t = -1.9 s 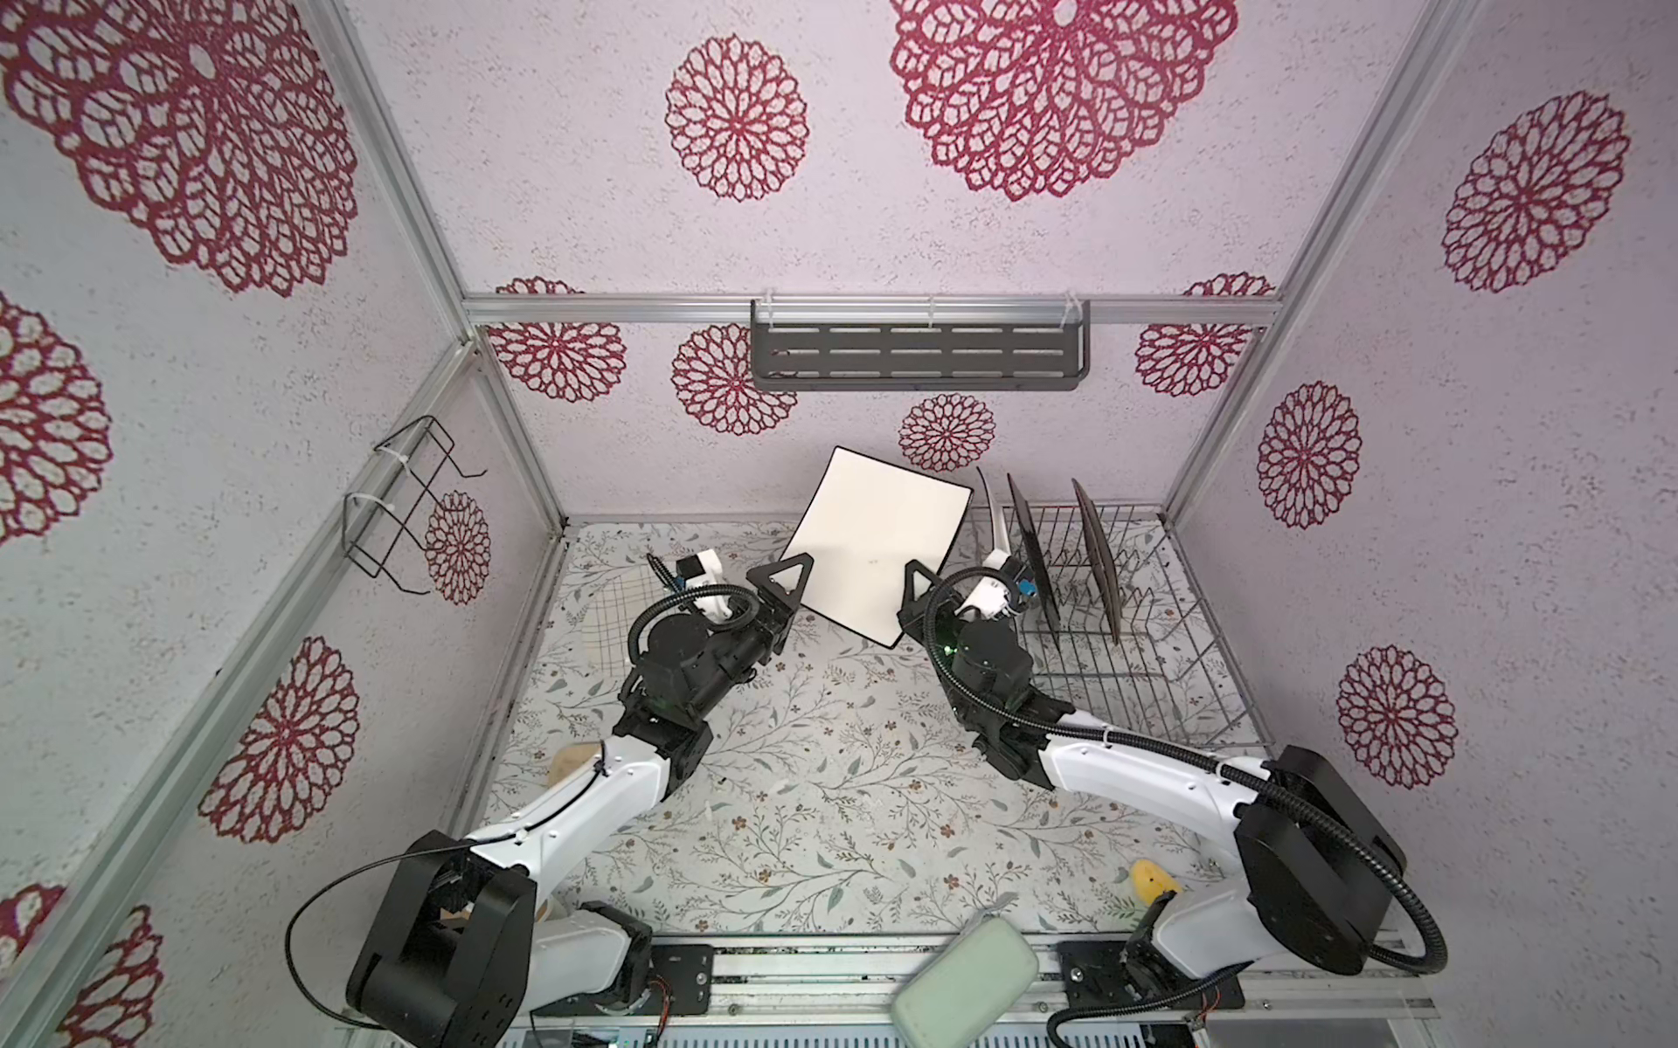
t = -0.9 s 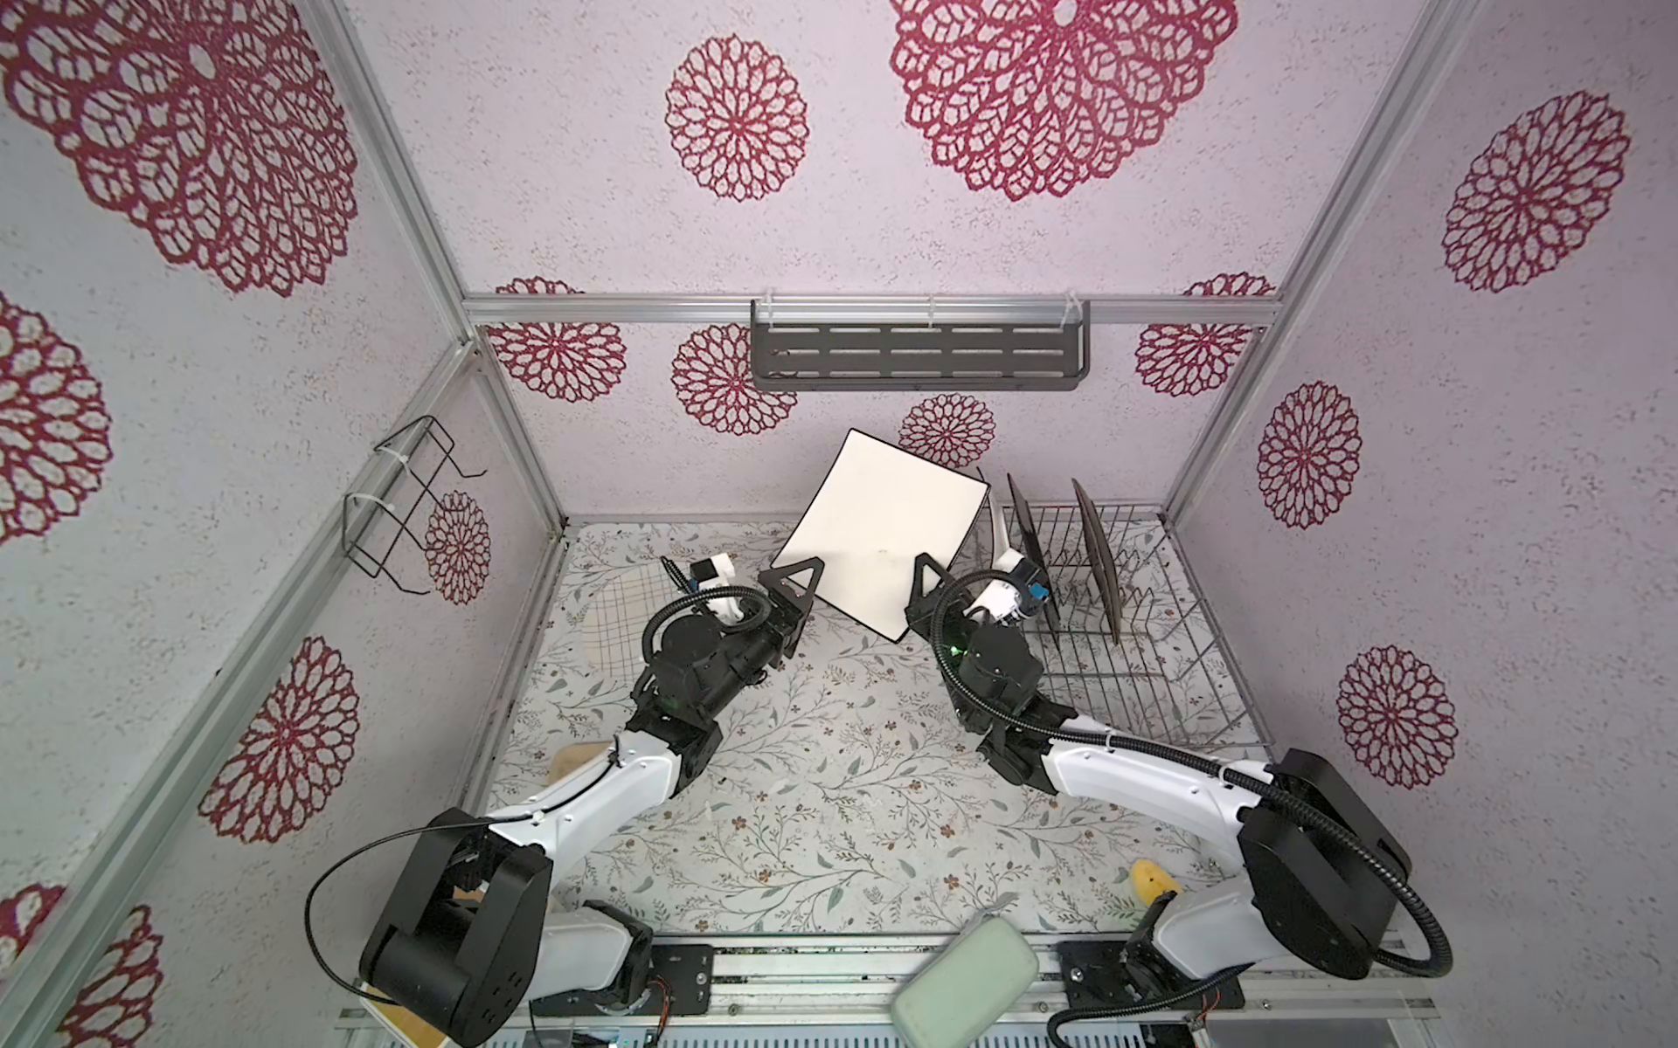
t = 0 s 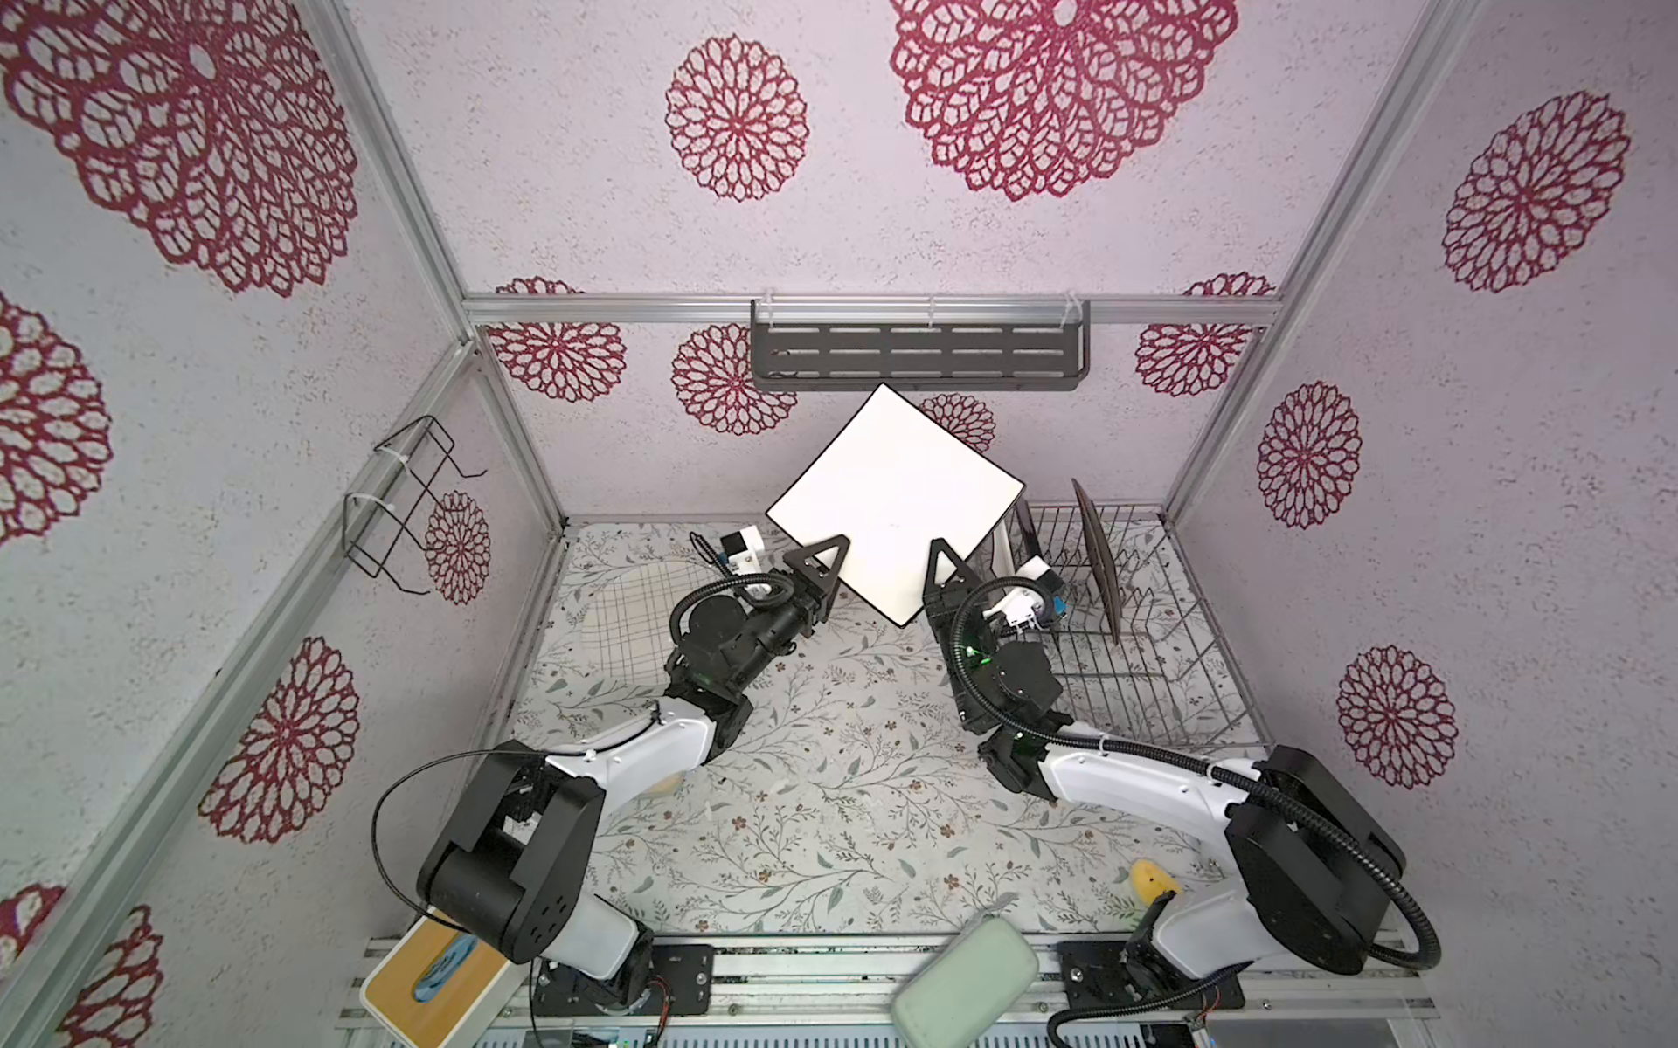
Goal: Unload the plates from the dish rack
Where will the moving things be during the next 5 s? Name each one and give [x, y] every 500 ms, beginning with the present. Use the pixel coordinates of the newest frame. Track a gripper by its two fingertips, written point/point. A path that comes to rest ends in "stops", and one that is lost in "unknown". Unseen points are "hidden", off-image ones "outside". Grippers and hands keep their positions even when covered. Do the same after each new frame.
white square plate with black rim: [894, 506] [894, 506] [894, 506] [896, 507] [874, 503] [826, 511] [774, 530] [764, 564] [791, 588] stops
robot's left gripper: [844, 562]/[847, 541] [849, 546]/[849, 534] [850, 539]/[850, 535] [849, 541]/[849, 536] [827, 532]/[827, 527] [798, 541]/[799, 536] [745, 574]/[746, 568] [747, 600]/[748, 594] [779, 625]/[780, 619] stops
robot's right gripper: [935, 541]/[936, 546] [932, 543]/[933, 548] [933, 543]/[934, 548] [933, 537]/[934, 551] [958, 526]/[954, 548] [965, 531]/[961, 561] [925, 562]/[954, 588] [898, 599]/[952, 610] [896, 609]/[952, 619] [904, 614]/[960, 626] [913, 616]/[970, 630]

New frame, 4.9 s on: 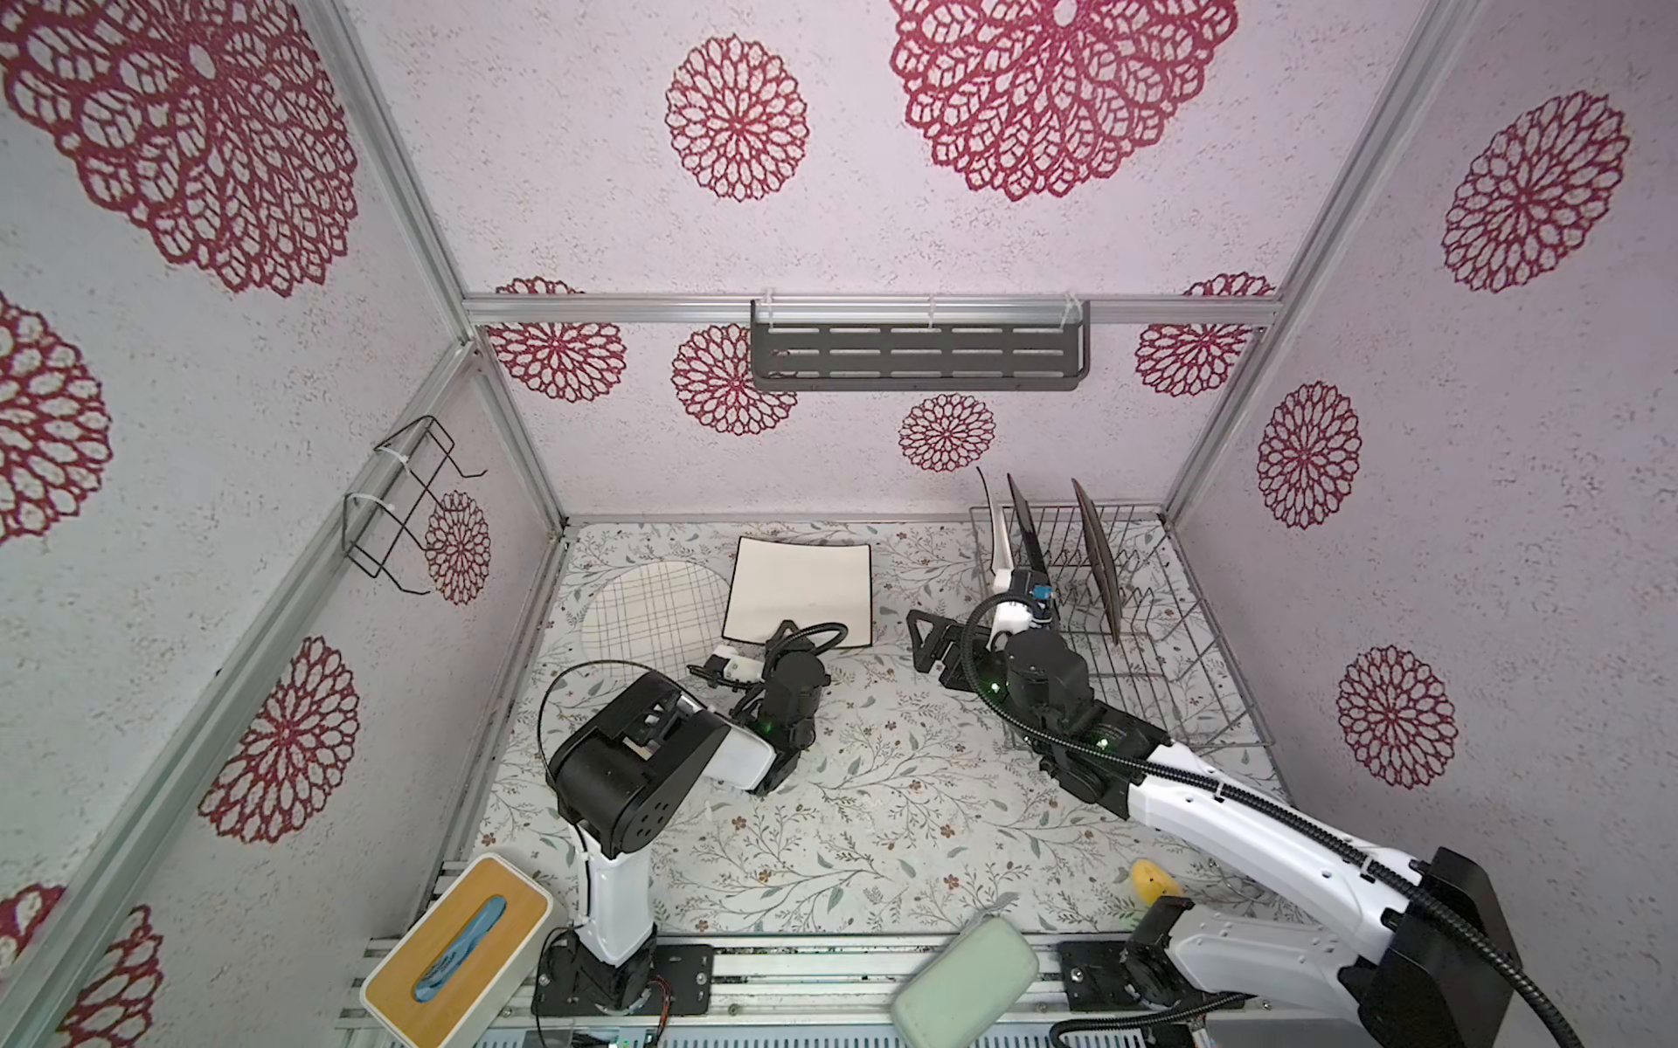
white square plate with black rim: [797, 592] [805, 603] [805, 614] [805, 621] [808, 624] stops
robot's left gripper: [789, 629]/[789, 622] [797, 636]/[797, 629] [797, 650]/[797, 643] [797, 654]/[797, 645] [802, 657]/[801, 625] [801, 672]/[799, 624] [800, 675]/[797, 621] [804, 689]/[802, 635] [807, 704]/[805, 648] [797, 688]/[818, 634] [773, 628]/[830, 597]
robot's right gripper: [910, 616]/[967, 628] [916, 619]/[974, 632] [916, 619]/[973, 632] [915, 621]/[971, 634] [915, 621]/[971, 634] [915, 621]/[971, 634] [917, 621]/[974, 635] [941, 617]/[998, 633] [966, 628]/[1027, 646] [1006, 593]/[1083, 605] [998, 582]/[1072, 584]

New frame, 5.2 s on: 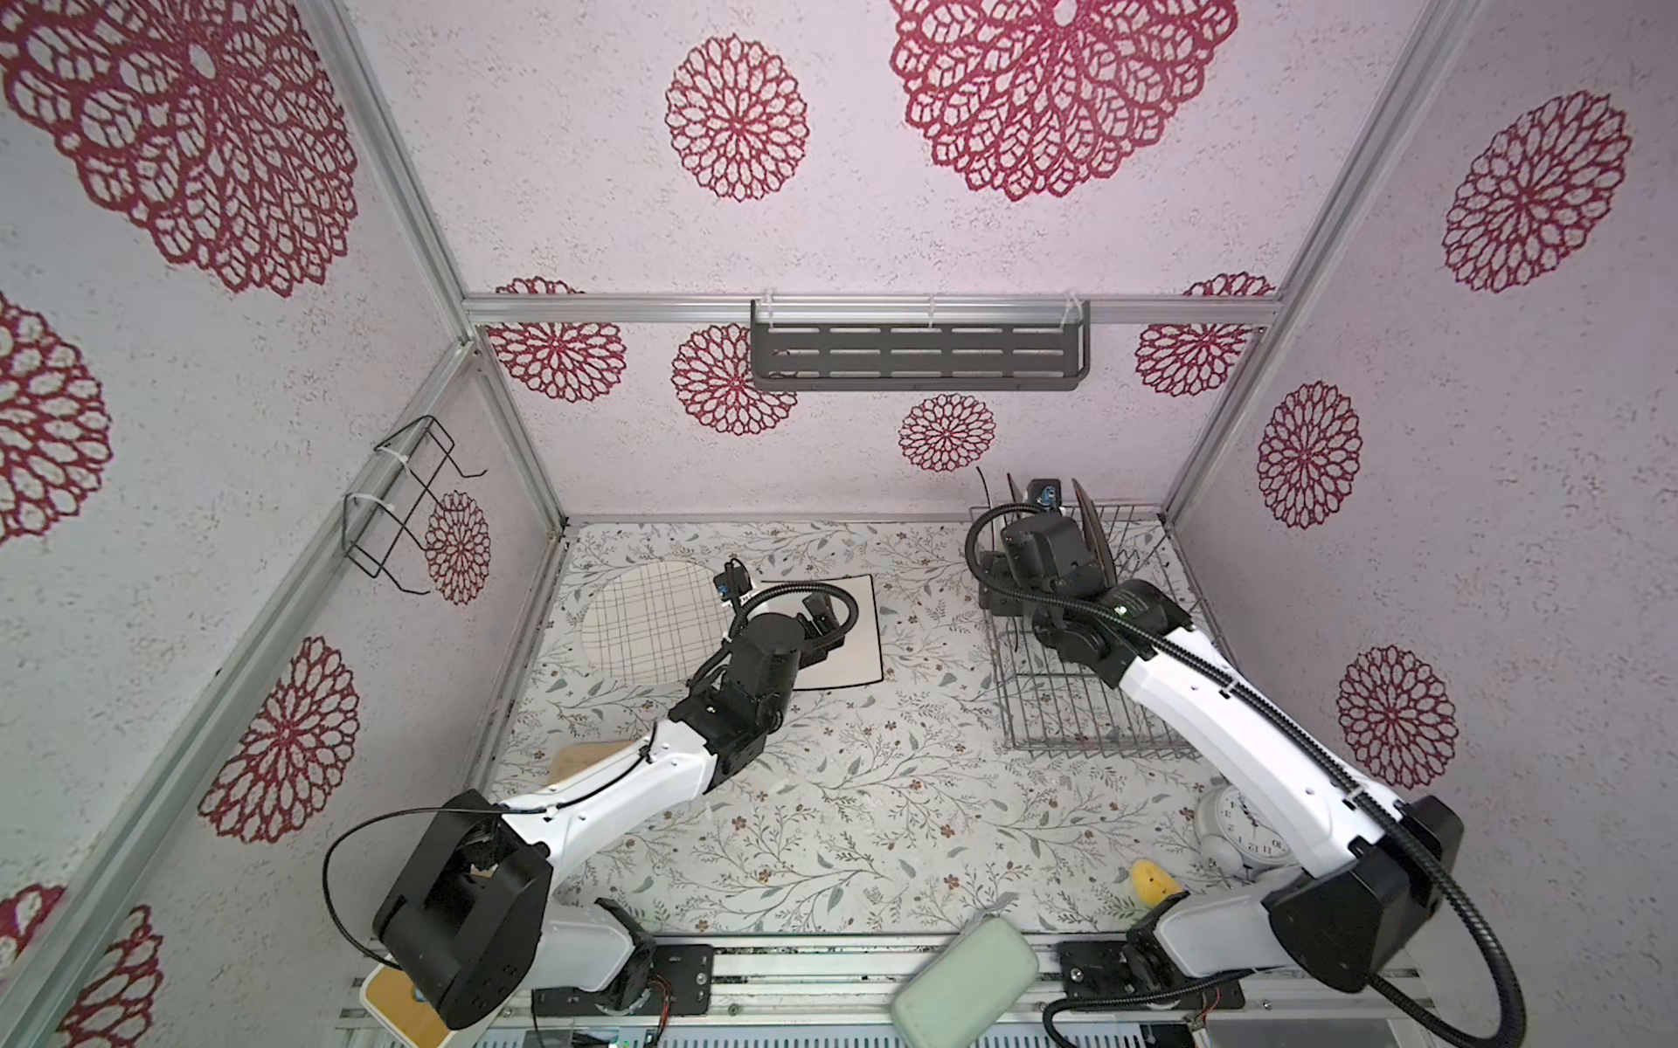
robot's right gripper: [992, 566]/[1056, 566] [978, 529]/[1022, 528] [978, 533]/[1016, 529] [988, 541]/[1020, 537] [985, 534]/[1019, 531] [993, 537]/[1018, 535] [999, 537]/[1015, 535] [1003, 537]/[1017, 535] [1001, 537]/[1014, 534] stops

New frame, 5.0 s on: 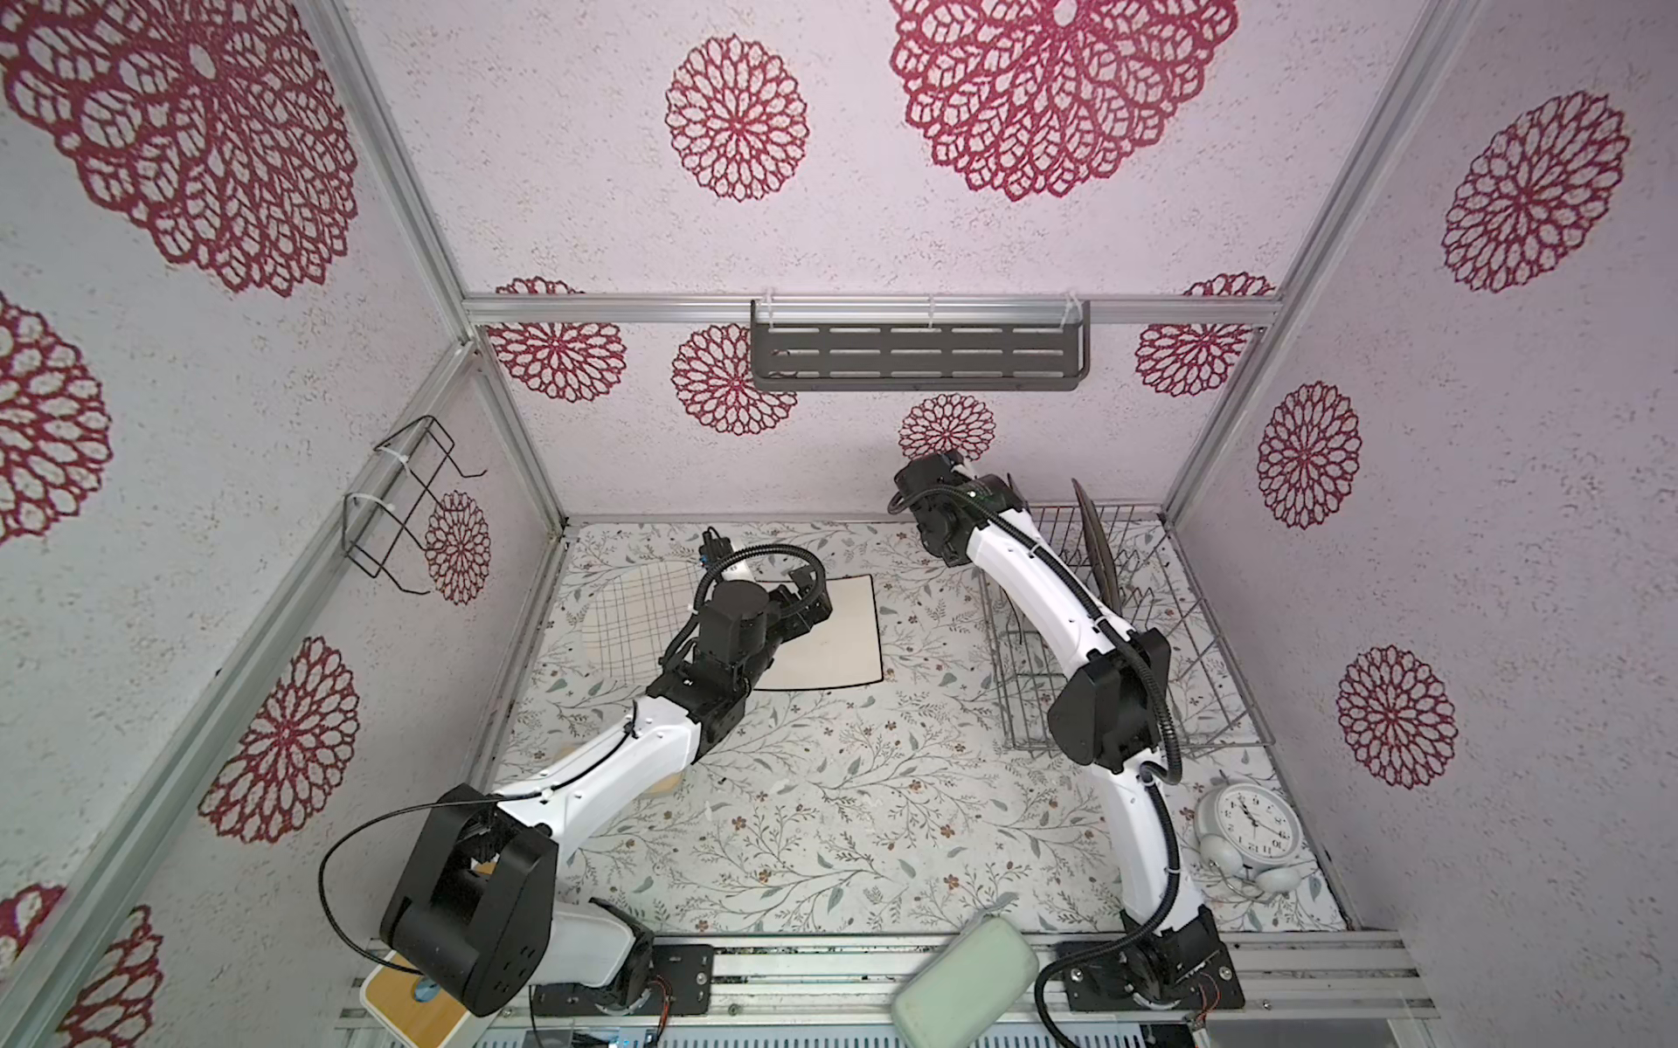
robot's left gripper: [768, 593]/[822, 568] [770, 594]/[824, 569] [768, 595]/[823, 569] [768, 596]/[823, 571] [760, 591]/[816, 564] [744, 592]/[800, 563] [730, 592]/[786, 561] [743, 595]/[799, 565] [769, 598]/[814, 565] [844, 608]/[874, 575] [878, 597]/[898, 568]
robot's right gripper: [996, 531]/[1004, 528] [993, 528]/[1001, 524] [988, 519]/[996, 515] [988, 504]/[996, 499] [980, 505]/[988, 501] [992, 505]/[1002, 501] [1001, 545]/[1013, 544] [989, 578]/[999, 580] [996, 583]/[1002, 587] [994, 568]/[997, 573] [993, 568]/[995, 573]

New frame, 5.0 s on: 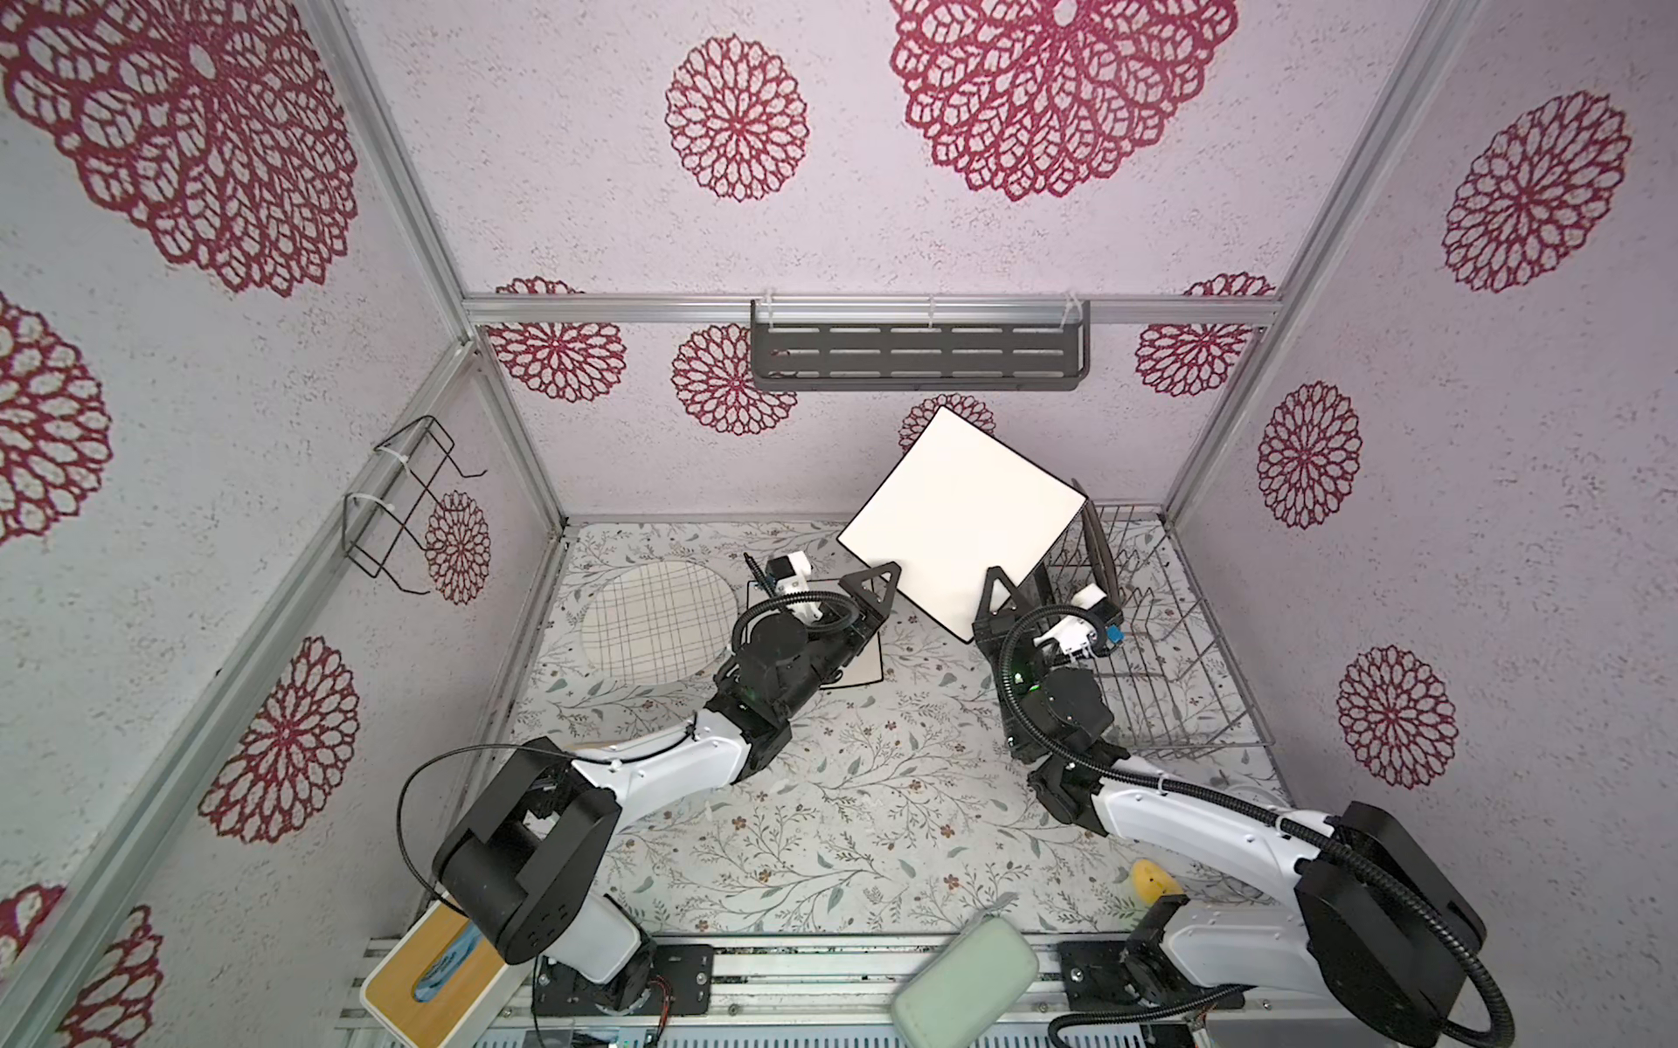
white square plate with black rim: [962, 524] [947, 532] [944, 527] [941, 526] [941, 524] [939, 532] [941, 545] [899, 532] [868, 511] [844, 517] [826, 541]
robot's left gripper: [878, 597]/[899, 568] [892, 587]/[902, 566] [898, 583]/[904, 566] [900, 569]/[904, 559] [900, 563]/[901, 559] [898, 570]/[899, 566] [898, 577]/[899, 573] [867, 565]/[869, 560] [844, 551]/[846, 546] [835, 561]/[837, 556] [816, 589]/[818, 583]
robot's right gripper: [993, 568]/[995, 573] [979, 577]/[980, 582] [979, 574]/[980, 578] [971, 577]/[972, 581] [972, 575]/[973, 580] [969, 577]/[971, 588] [985, 587]/[989, 607] [1034, 600]/[1035, 621] [1021, 605]/[1035, 630] [988, 632]/[1017, 653] [991, 632]/[1029, 650]

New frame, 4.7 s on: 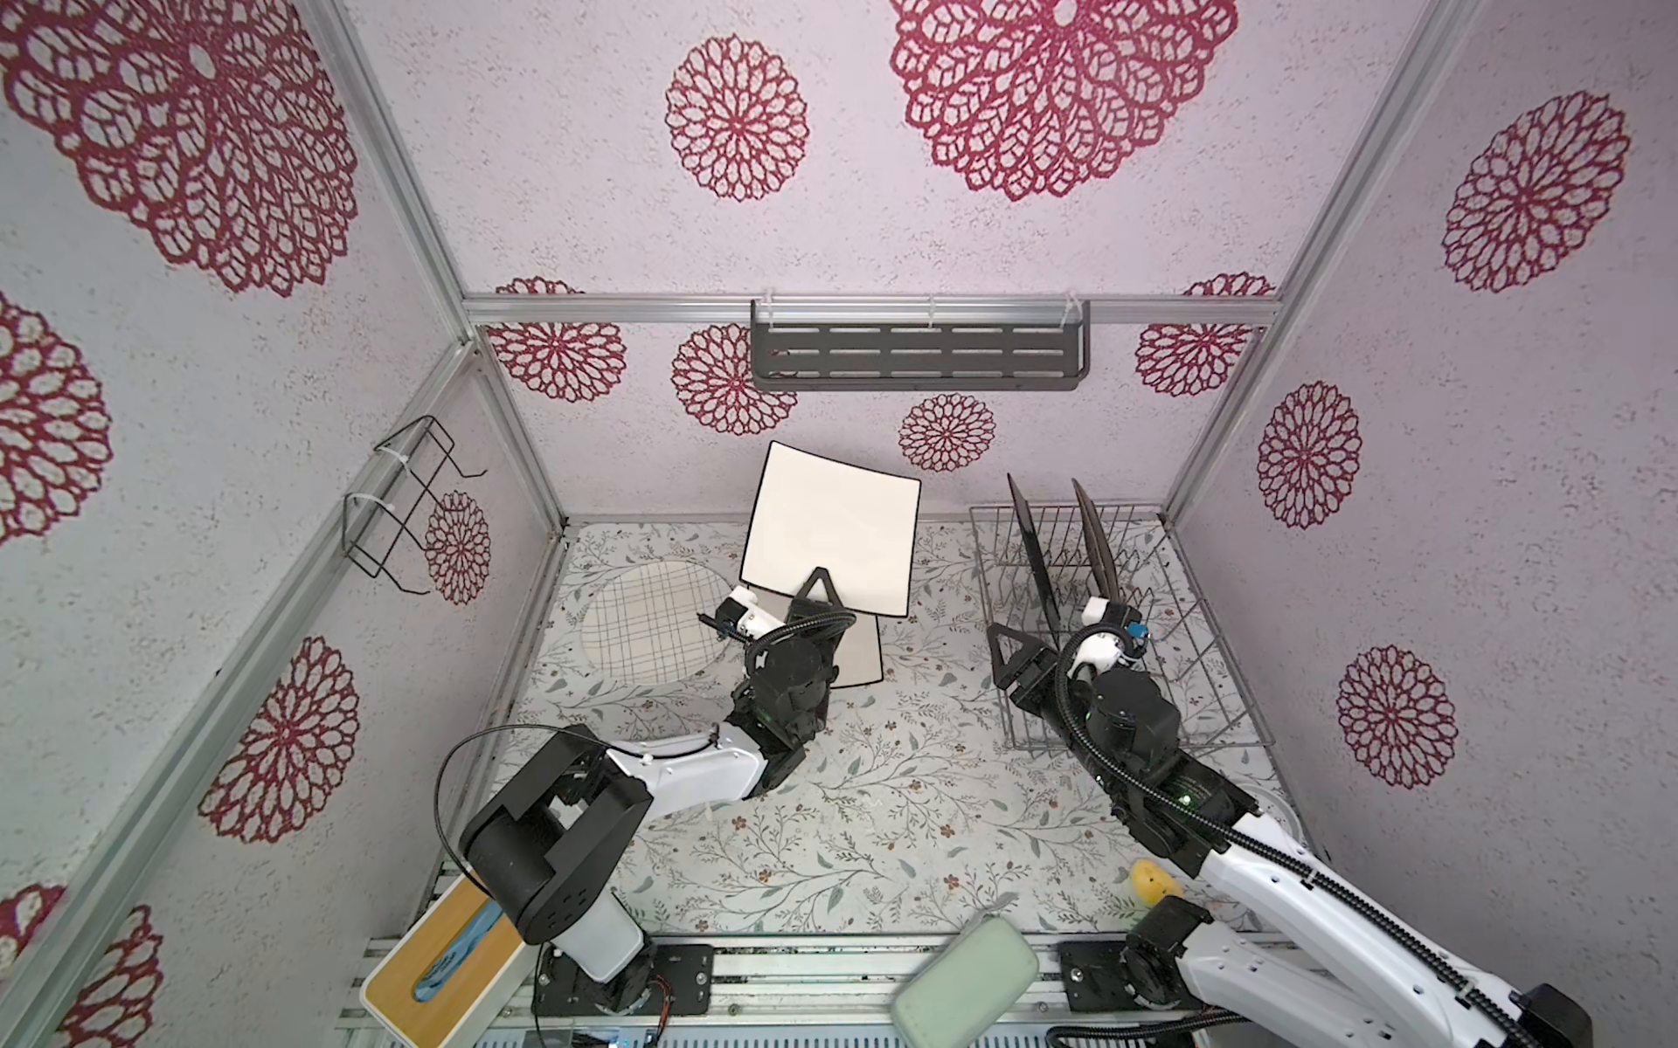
white square plate with black rim: [831, 529] [822, 549] [812, 569] [804, 587] [802, 603] [800, 613] [803, 613] stops
robot's left gripper: [823, 575]/[825, 570] [809, 607]/[810, 601] [802, 621]/[803, 615] [799, 626]/[800, 619] [797, 639]/[798, 632] [794, 647]/[795, 640] [796, 648]/[796, 641] [799, 649]/[799, 642] [800, 651]/[800, 643] [802, 659]/[800, 632] [806, 667]/[804, 627]
robot's right gripper: [990, 629]/[1023, 647] [983, 635]/[1023, 654] [974, 638]/[1014, 657] [969, 641]/[1011, 659] [956, 645]/[998, 663] stops

